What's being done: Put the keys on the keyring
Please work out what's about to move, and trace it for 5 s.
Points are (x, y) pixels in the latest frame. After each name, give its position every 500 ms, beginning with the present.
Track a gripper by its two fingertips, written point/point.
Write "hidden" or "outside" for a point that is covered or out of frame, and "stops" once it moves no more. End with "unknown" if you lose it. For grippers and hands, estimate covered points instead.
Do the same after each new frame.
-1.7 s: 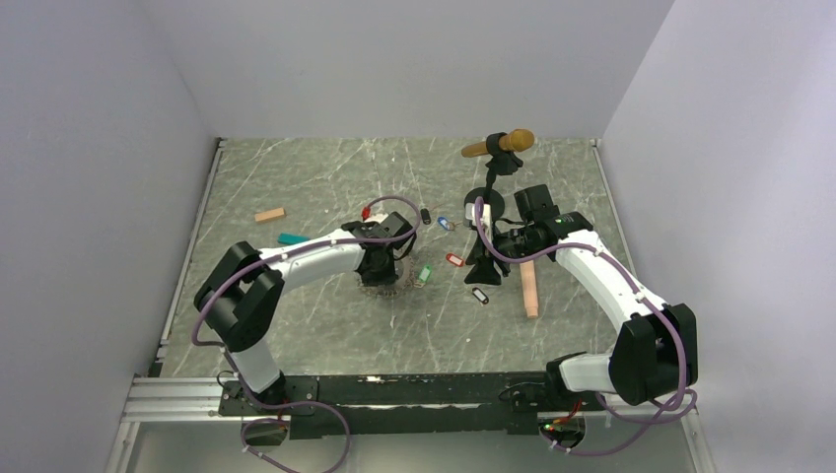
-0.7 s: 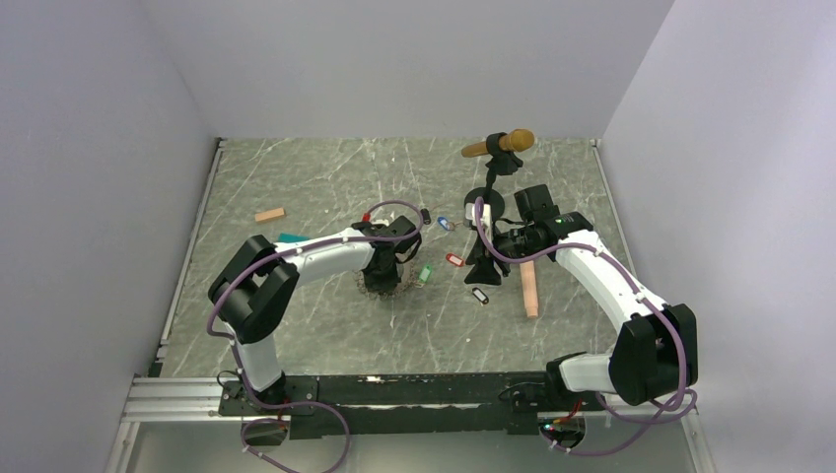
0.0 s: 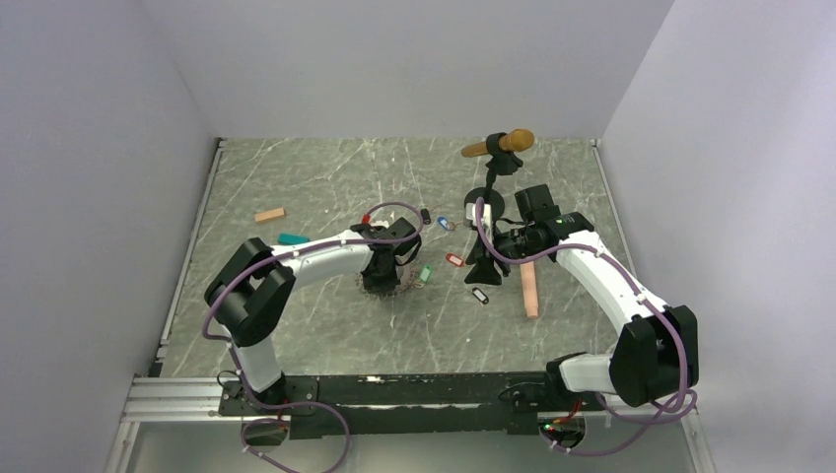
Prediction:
large wire keyring: (385, 278) (385, 278) (385, 277) (382, 266) (388, 270) (398, 286) (409, 301) (420, 299) (429, 295) (419, 299) (421, 298)
robot's left gripper: (378, 291)/(382, 291) (378, 292)/(380, 292) (374, 289)/(374, 289) (372, 251)/(372, 251) (368, 246)/(368, 246) (394, 270)/(394, 270) (416, 278)/(416, 278) stops
robot's right gripper: (465, 280)/(466, 264) (465, 280)/(466, 264) (465, 280)/(466, 264) (466, 283)/(466, 266) (456, 282)/(452, 262) (439, 277)/(432, 256) (434, 281)/(429, 266) (430, 283)/(425, 271) (429, 282)/(426, 271) (429, 281)/(426, 273) (426, 283)/(424, 278)

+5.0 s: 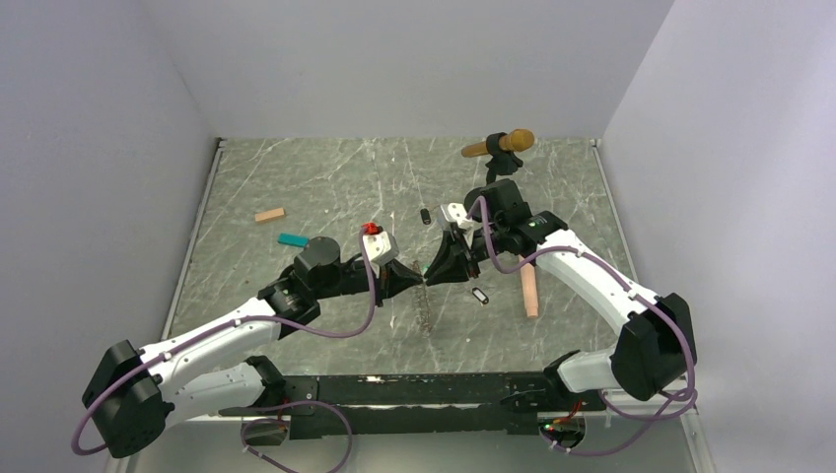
robot's left gripper: (422, 279)/(422, 279) (422, 279)/(422, 279) (421, 280)/(421, 280) (406, 267)/(414, 285) (412, 273)/(419, 288) (421, 275)/(425, 284) (425, 285)/(425, 285) (415, 280)/(415, 280) (421, 273)/(421, 273) stops

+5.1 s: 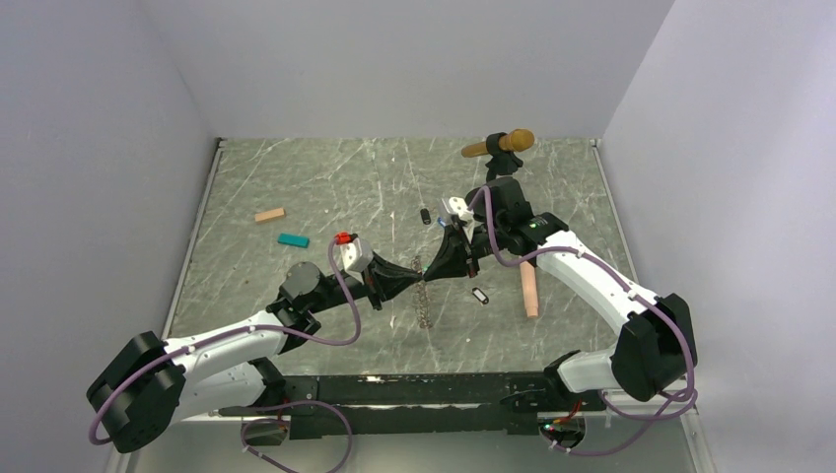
robot's left gripper: (422, 275)/(422, 275) (413, 275)/(419, 290) (398, 265)/(405, 286) (415, 271)/(419, 286) (429, 274)/(431, 281) (433, 282)/(433, 282) (415, 288)/(415, 288) (417, 279)/(417, 279) (423, 278)/(423, 278) (425, 278)/(425, 278) (412, 260)/(419, 281)
robot's right gripper: (423, 278)/(423, 278) (427, 279)/(427, 279) (433, 285)/(433, 285) (437, 285)/(437, 285) (437, 285)/(437, 285) (436, 286)/(436, 286) (438, 283)/(436, 273) (434, 292)/(429, 280) (428, 286)/(424, 275) (425, 282)/(425, 282) (431, 277)/(431, 277)

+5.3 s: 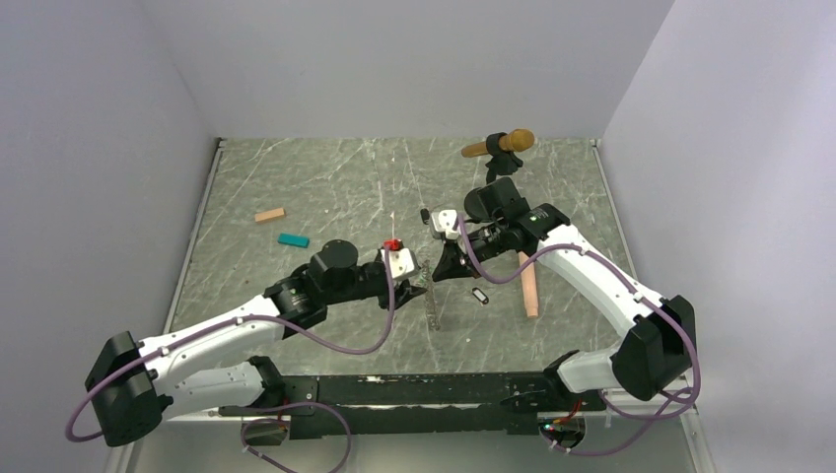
large wire keyring: (430, 297) (429, 294) (432, 295) (434, 295) (434, 295) (433, 296) (426, 300) (404, 308) (396, 305) (393, 301) (386, 301)
robot's left gripper: (420, 269)/(426, 288) (423, 273)/(428, 285) (431, 276)/(433, 282) (432, 278)/(433, 281) (432, 277)/(434, 283) (432, 277)/(433, 278) (430, 279)/(430, 279) (406, 291)/(406, 291) (394, 289)/(394, 289) (394, 294)/(394, 294) (391, 286)/(391, 286)
robot's right gripper: (433, 278)/(433, 278) (433, 280)/(433, 280) (433, 281)/(433, 281) (434, 282)/(434, 282) (434, 282)/(434, 282) (433, 282)/(433, 282) (433, 287)/(431, 279) (438, 295)/(431, 279) (442, 304)/(433, 287) (442, 305)/(433, 287) (450, 297)/(441, 277)

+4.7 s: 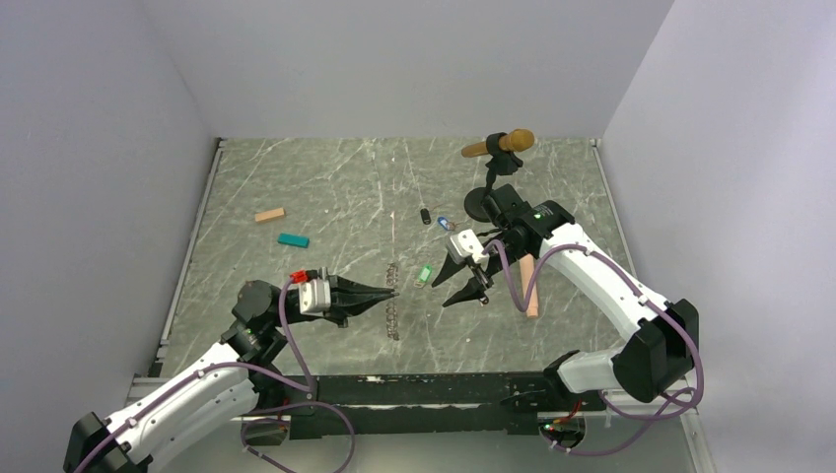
large wire keyring: (392, 301) (381, 301) (384, 293) (373, 295) (371, 301) (374, 297) (373, 301) (372, 305) (373, 300) (378, 290) (384, 276)
key with black-and-white tag: (479, 295) (479, 295) (479, 295) (479, 295) (479, 295) (479, 295) (479, 295) (479, 295) (478, 294) (473, 283) (463, 264)
robot's left gripper: (393, 292)/(393, 292) (385, 283)/(385, 283) (378, 271)/(378, 271) (373, 284)/(373, 284) (372, 283)/(372, 283) (372, 283)/(372, 283) (372, 283)/(372, 283) (373, 284)/(373, 284) (373, 284)/(373, 284) (372, 283)/(372, 283) (380, 262)/(380, 262)
robot's right gripper: (442, 305)/(433, 287) (465, 282)/(460, 262) (482, 294)/(480, 275) (475, 296)/(473, 284) (475, 293)/(473, 283) (475, 293)/(473, 286) (474, 292)/(473, 287) (473, 290)/(472, 286) (472, 289)/(471, 288) (468, 282)/(468, 282) (464, 260)/(464, 260)

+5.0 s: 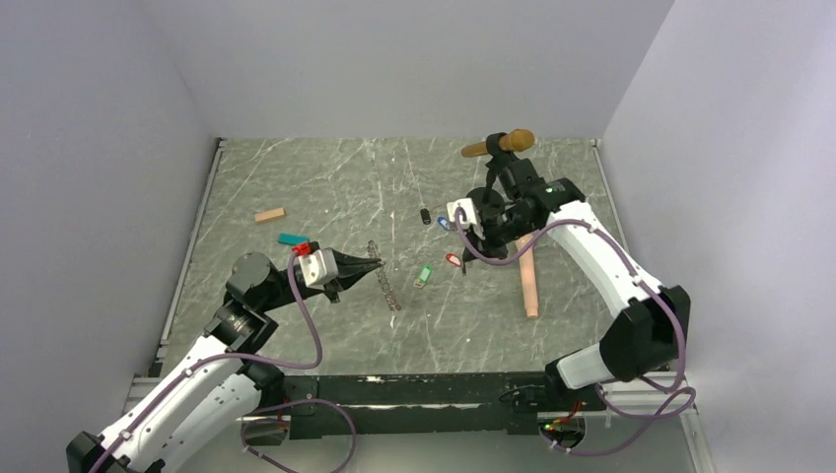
key with black-and-white tag: (464, 264) (438, 264) (416, 264) (410, 265) (400, 262) stops
robot's right gripper: (463, 260)/(463, 260) (434, 251)/(434, 251) (415, 254)/(415, 254) (411, 259)/(411, 259) (405, 259)/(405, 259) (404, 260)/(404, 260) stops

